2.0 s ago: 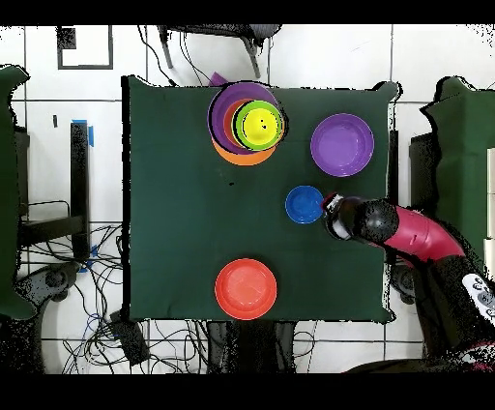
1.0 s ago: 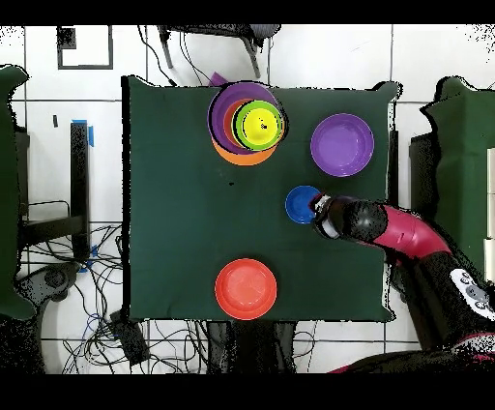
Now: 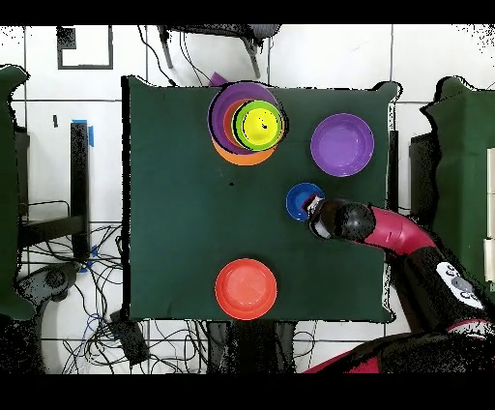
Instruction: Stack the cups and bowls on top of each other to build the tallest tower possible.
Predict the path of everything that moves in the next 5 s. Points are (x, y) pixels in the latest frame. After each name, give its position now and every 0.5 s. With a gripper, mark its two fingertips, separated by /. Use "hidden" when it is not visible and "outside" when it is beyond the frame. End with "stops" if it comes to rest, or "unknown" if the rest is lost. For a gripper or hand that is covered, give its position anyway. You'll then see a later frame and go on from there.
blue bowl: (306, 202) (305, 201) (306, 196) (308, 184) (304, 169) (304, 149) (313, 131) (320, 113) (322, 102) (321, 96) (310, 80)
gripper: (311, 209)/(312, 211) (311, 208)/(313, 210) (315, 202)/(315, 202) (318, 195)/(318, 195) (314, 181)/(314, 181) (317, 160)/(317, 160) (328, 147)/(328, 147) (333, 130)/(333, 130) (336, 118)/(336, 118) (334, 113)/(334, 113) (325, 96)/(325, 96)

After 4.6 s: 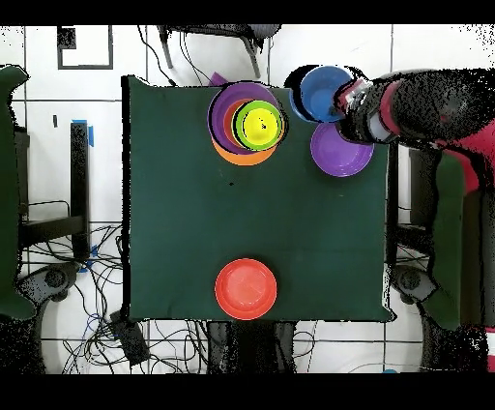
blue bowl: (320, 94) (307, 77) (282, 71) (268, 65) (266, 65) (266, 74) (264, 83) (260, 93) (257, 98) (259, 103) (266, 107)
gripper: (334, 112)/(334, 112) (323, 95)/(323, 95) (297, 88)/(297, 88) (278, 82)/(278, 82) (278, 81)/(278, 81) (279, 91)/(279, 91) (276, 98)/(276, 98) (273, 107)/(273, 107) (270, 111)/(270, 111) (272, 115)/(272, 115) (279, 123)/(279, 123)

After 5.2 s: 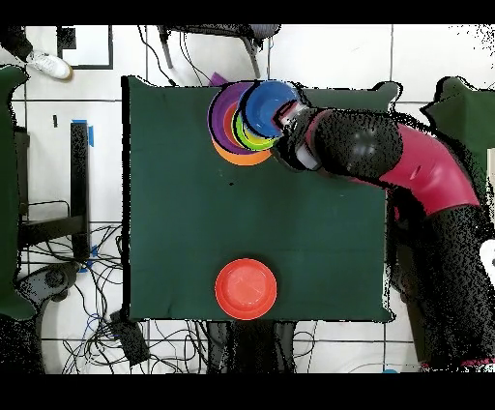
blue bowl: (270, 109) (268, 116) (262, 127) (259, 129) (259, 128) (259, 128) (259, 130) (257, 134) (255, 153) (265, 201) (281, 215)
green bowl: (258, 125) (258, 125) hidden hidden hidden hidden hidden (256, 127) (254, 135) (248, 173) (244, 197)
yellow cup: (260, 125) (260, 125) hidden hidden hidden hidden hidden hidden hidden (244, 182) (219, 173)
gripper: (283, 123)/(283, 123) (281, 129)/(281, 129) (274, 141)/(274, 141) (273, 142)/(273, 142) (270, 133)/(281, 147) (270, 131)/(281, 145) (270, 122)/(281, 137) (271, 114)/(283, 130) (272, 107)/(285, 124) (276, 97)/(289, 114) (283, 85)/(297, 103)

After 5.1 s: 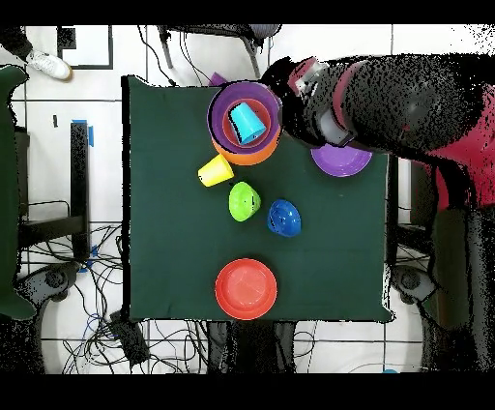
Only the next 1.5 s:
blue bowl: (284, 218) (279, 233) (275, 231) (275, 231)
yellow cup: (216, 171) (217, 173) (220, 179) (220, 180)
gripper: (283, 84)/(297, 103) (281, 80)/(296, 99) (291, 76)/(308, 95) (303, 84)/(319, 101)

